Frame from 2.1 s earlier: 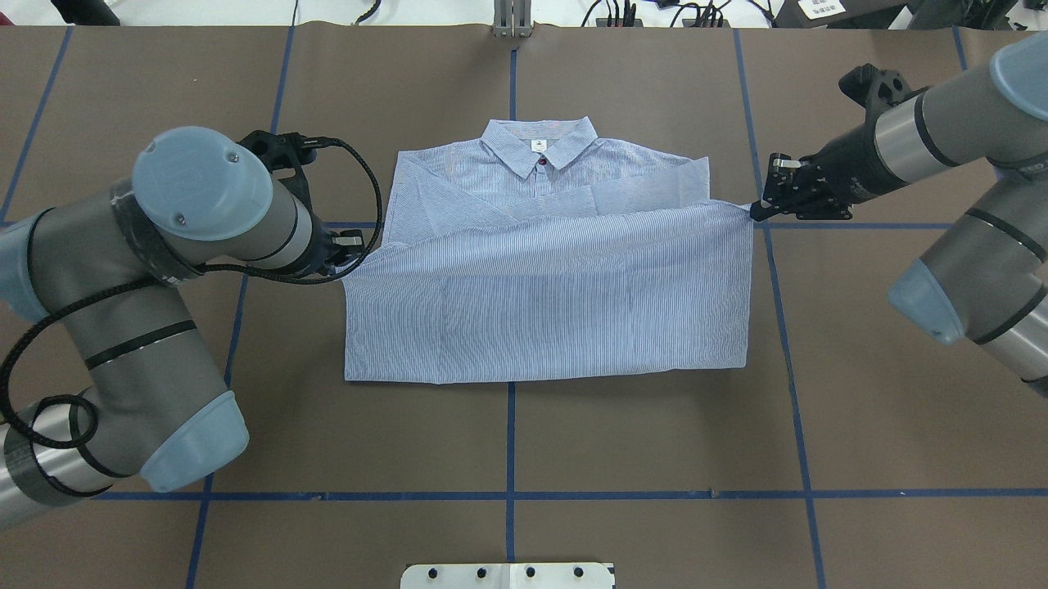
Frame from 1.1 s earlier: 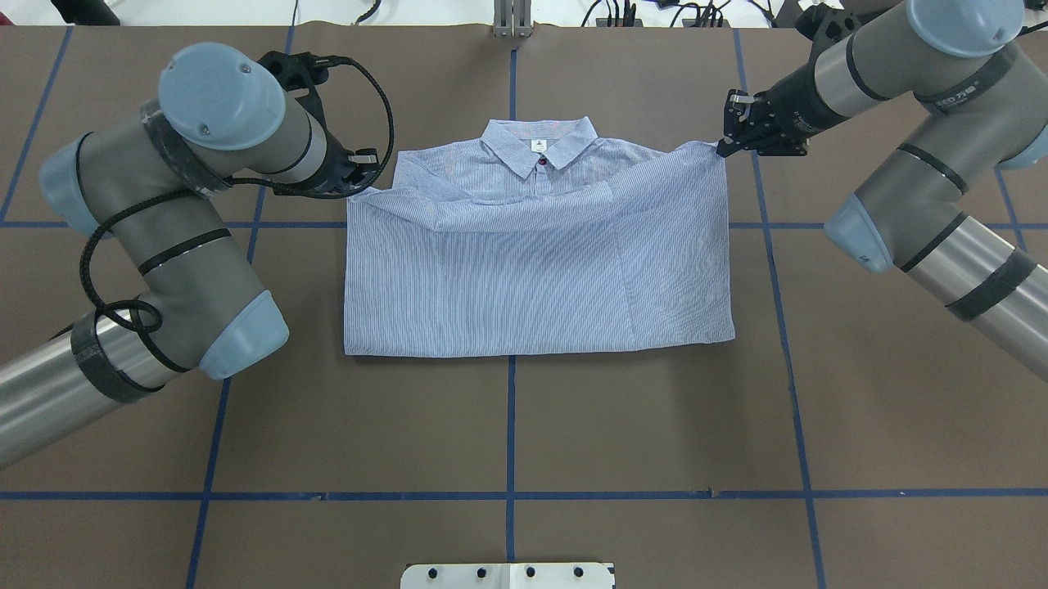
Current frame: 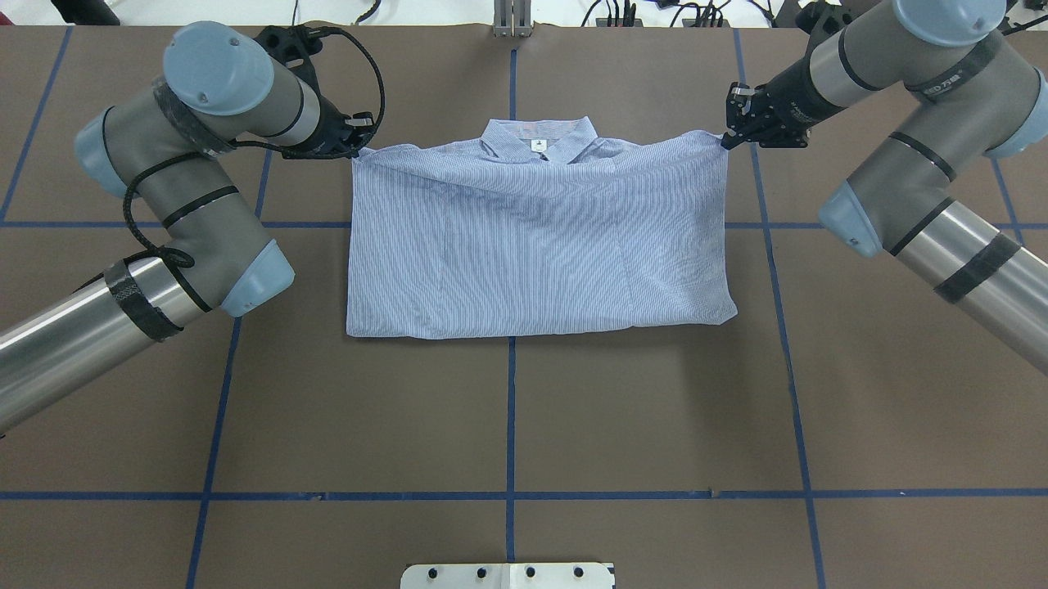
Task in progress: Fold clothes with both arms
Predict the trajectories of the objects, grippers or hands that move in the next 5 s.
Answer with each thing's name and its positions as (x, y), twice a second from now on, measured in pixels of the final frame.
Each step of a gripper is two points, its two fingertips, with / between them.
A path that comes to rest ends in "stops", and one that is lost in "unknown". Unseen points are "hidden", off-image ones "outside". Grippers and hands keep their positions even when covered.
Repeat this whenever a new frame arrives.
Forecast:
robot's left gripper: (351, 148)/(352, 148) (347, 147)/(348, 147) (347, 148)/(347, 148) (348, 147)/(354, 146) (317, 154)/(370, 140) (332, 152)/(388, 135) (340, 149)/(396, 130) (338, 148)/(394, 130) (336, 147)/(392, 128) (331, 142)/(387, 123) (325, 144)/(382, 125)
robot's right gripper: (721, 137)/(721, 137) (715, 127)/(715, 127) (714, 128)/(714, 128) (706, 126)/(707, 127) (687, 109)/(726, 128) (678, 130)/(729, 152) (690, 217)/(740, 236) (692, 245)/(735, 261) (696, 260)/(738, 274) (698, 272)/(721, 280) (712, 284)/(713, 284)

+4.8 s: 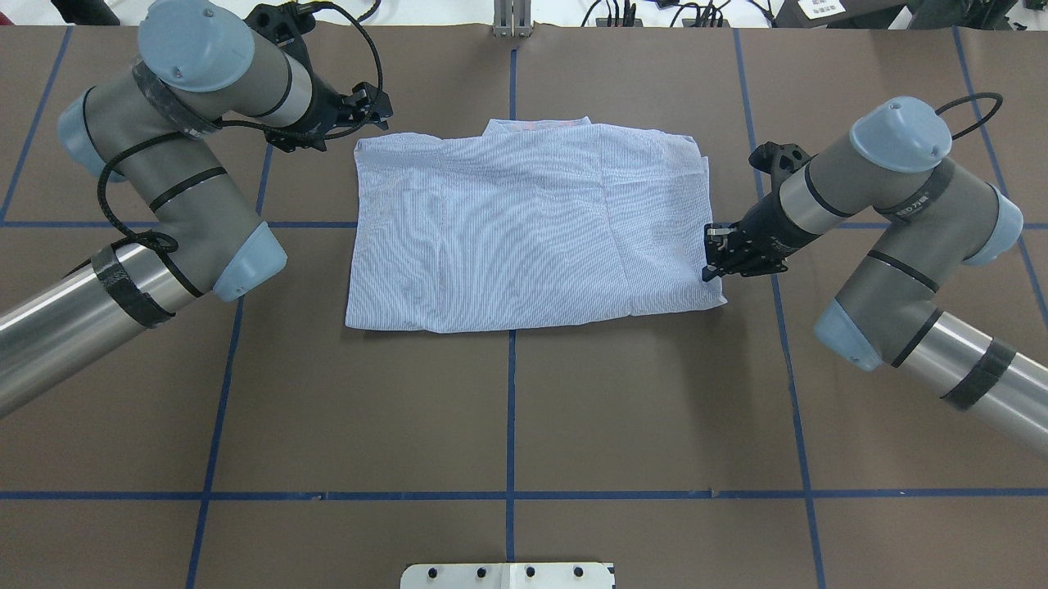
light blue striped shirt: (534, 227) (564, 265) (595, 303) (618, 336) (635, 366) (651, 396) stops
robot's left gripper: (327, 144)/(384, 125) (320, 141)/(376, 121) (315, 141)/(372, 122) (314, 142)/(371, 122) (316, 144)/(373, 125) (352, 198)/(409, 179) (405, 297)/(460, 264) (416, 357)/(468, 323) (419, 379)/(470, 348) (420, 393)/(468, 364) (432, 392)/(466, 372)
robot's right gripper: (705, 277)/(708, 278) (735, 313)/(735, 313) (758, 399)/(759, 399) (796, 534)/(797, 534) (784, 573)/(802, 574) (688, 357)/(742, 367) (691, 265)/(746, 279) (696, 251)/(750, 266) stops

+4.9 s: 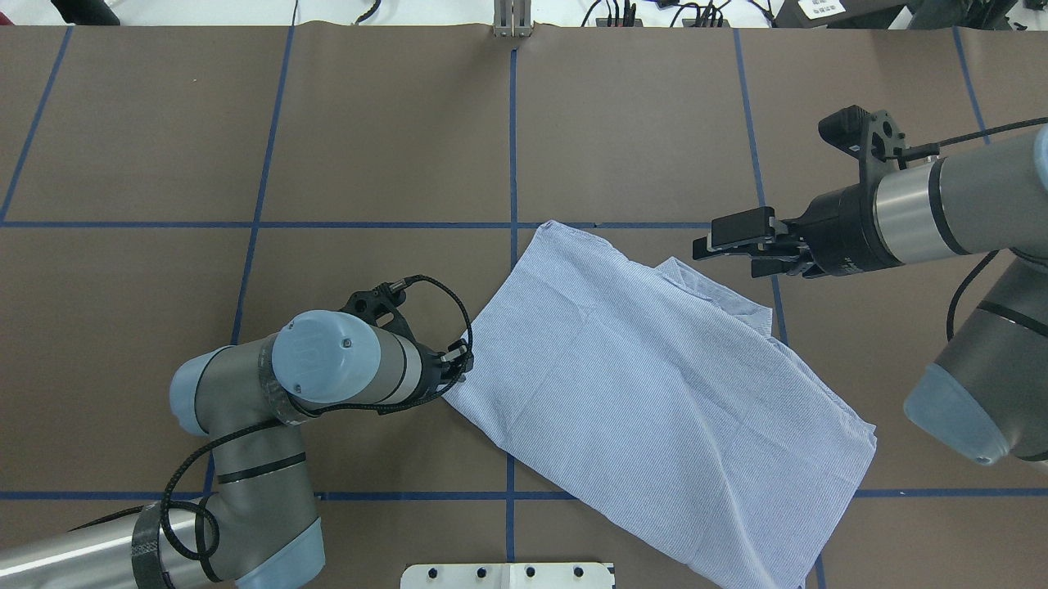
light blue striped shirt: (655, 402) (651, 400) (646, 397) (611, 379) (584, 358) (567, 329) (555, 301) (550, 286) stops
robot's left gripper: (432, 392)/(465, 372) (452, 382)/(452, 382) (432, 343)/(433, 343) (404, 258)/(405, 257) (417, 214)/(418, 213) (431, 167)/(431, 167) (448, 131)/(448, 130) (455, 110)/(456, 110) (456, 106)/(457, 105) (434, 109)/(469, 87) (380, 152)/(428, 123)
robot's right gripper: (695, 252)/(749, 268) (697, 252)/(751, 268) (698, 255)/(752, 271) (700, 254)/(754, 271) (701, 254)/(754, 271) (702, 254)/(756, 271) (710, 244)/(764, 262) (714, 241)/(768, 260) (715, 240)/(769, 259) (719, 236)/(773, 255) (727, 238)/(781, 255)

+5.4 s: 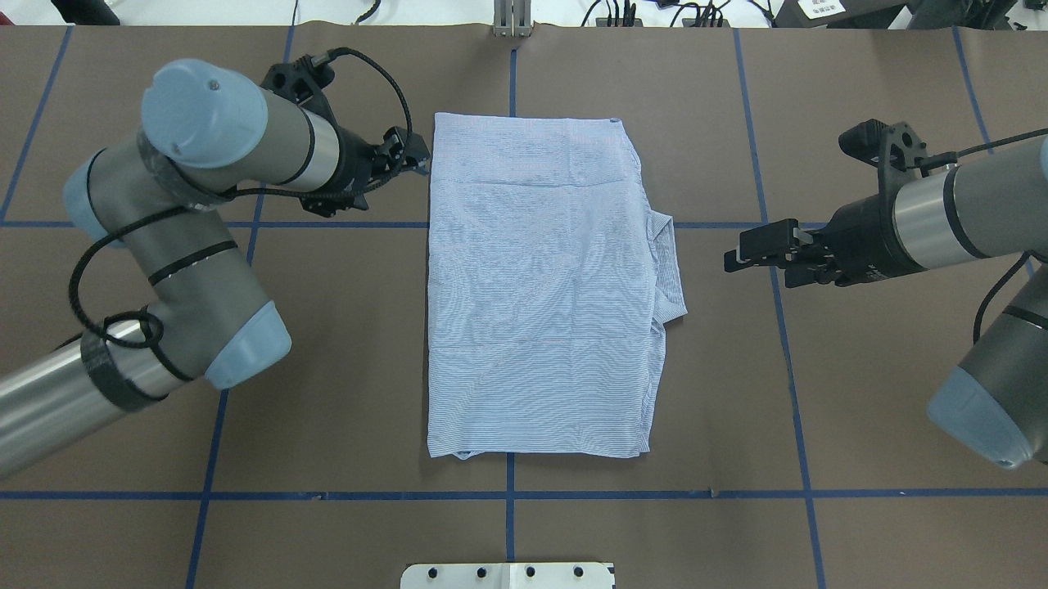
robot's left gripper: (368, 202)/(422, 171) (400, 362)/(457, 328) (414, 438)/(470, 406) (418, 457)/(469, 429) (431, 455)/(466, 436) (437, 445)/(454, 436) (441, 425)/(442, 424) stops
robot's right gripper: (727, 262)/(783, 276) (726, 274)/(783, 289) (725, 278)/(782, 293) (725, 277)/(783, 293) (733, 269)/(791, 287) (735, 266)/(793, 284) (718, 276)/(777, 297) (637, 303)/(702, 331) (613, 351)/(678, 375) (603, 382)/(666, 410) (600, 401)/(656, 438)

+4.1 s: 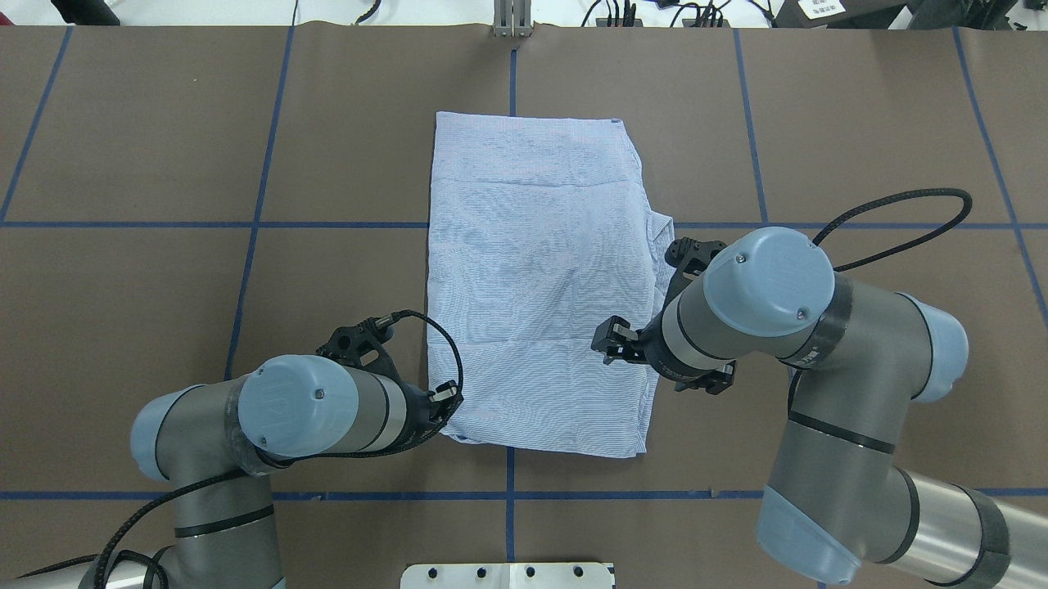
robot's right gripper: (611, 358)/(676, 381) (602, 388)/(663, 419) (598, 408)/(653, 445) (603, 425)/(658, 462) (609, 424)/(663, 460) (606, 426)/(660, 462) (605, 428)/(656, 460) (612, 430)/(642, 448) (612, 429)/(621, 436) (613, 428)/(623, 434) (594, 416)/(636, 444)

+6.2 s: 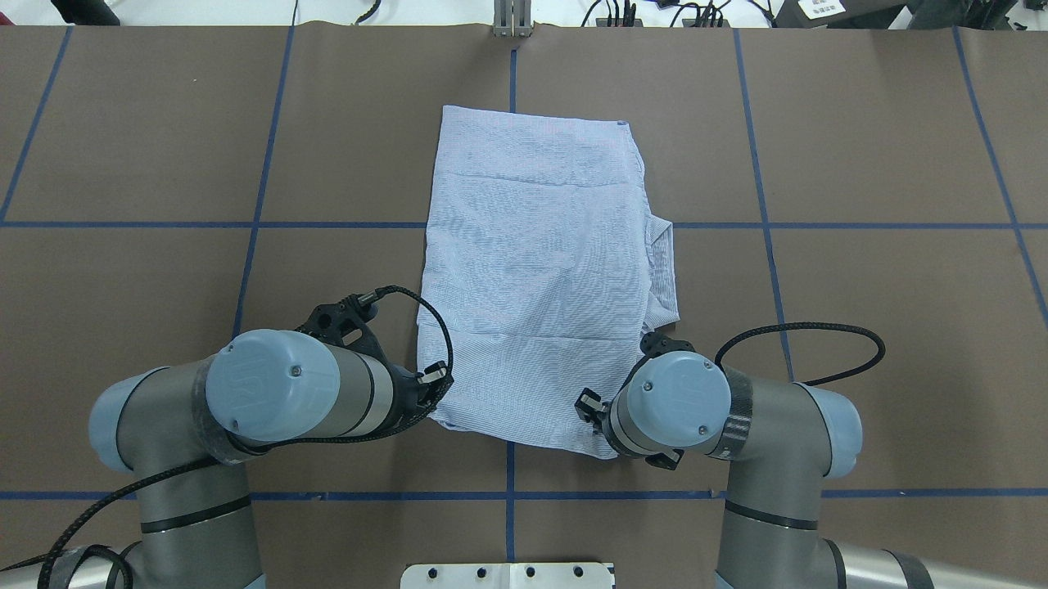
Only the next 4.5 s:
light blue striped shirt: (542, 280) (542, 281) (543, 286) (552, 306) (536, 347) (519, 388) (514, 385) (524, 366) (526, 351) (522, 339)
robot's left gripper: (430, 404)/(430, 404) (429, 403)/(429, 403) (429, 403)/(430, 402) (419, 425)/(419, 424) (401, 505)/(402, 505) (379, 569)/(380, 569) (371, 516)/(372, 515) (391, 426)/(392, 425) (392, 369)/(393, 369) (400, 323)/(401, 323)
robot's right gripper: (599, 425)/(632, 446) (612, 433)/(614, 434) (611, 438)/(612, 439) (626, 462)/(628, 464) (623, 494)/(625, 495) (625, 525)/(628, 526) (638, 458)/(640, 459) (633, 365)/(635, 366) (621, 312)/(622, 313) (604, 285)/(606, 286)

